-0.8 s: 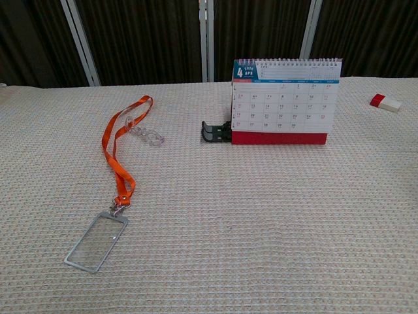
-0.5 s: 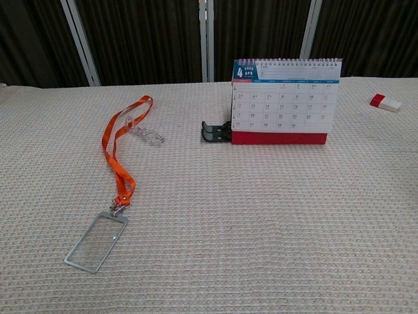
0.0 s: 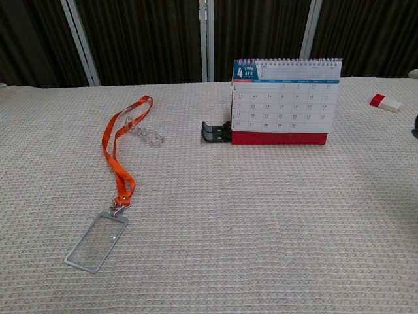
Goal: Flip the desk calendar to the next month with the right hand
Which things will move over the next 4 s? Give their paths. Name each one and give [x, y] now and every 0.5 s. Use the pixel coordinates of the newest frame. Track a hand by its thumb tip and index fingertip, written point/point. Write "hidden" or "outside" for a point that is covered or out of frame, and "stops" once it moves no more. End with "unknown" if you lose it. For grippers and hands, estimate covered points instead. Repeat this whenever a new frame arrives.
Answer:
desk calendar with red base: [285, 101] [285, 101] [285, 101] [285, 101] [280, 100] [274, 98] stops
black plastic phone holder: [221, 132] [221, 132] [221, 132] [221, 132] [218, 132] [213, 132] stops
right robot hand: [409, 74]/[417, 98] [357, 105]/[356, 127] [315, 130]/[306, 149] [315, 127]/[306, 143] [308, 122]/[296, 133] [289, 107]/[276, 116] [283, 44]/[276, 61] [315, 5]/[312, 22] [307, 28]/[309, 41]

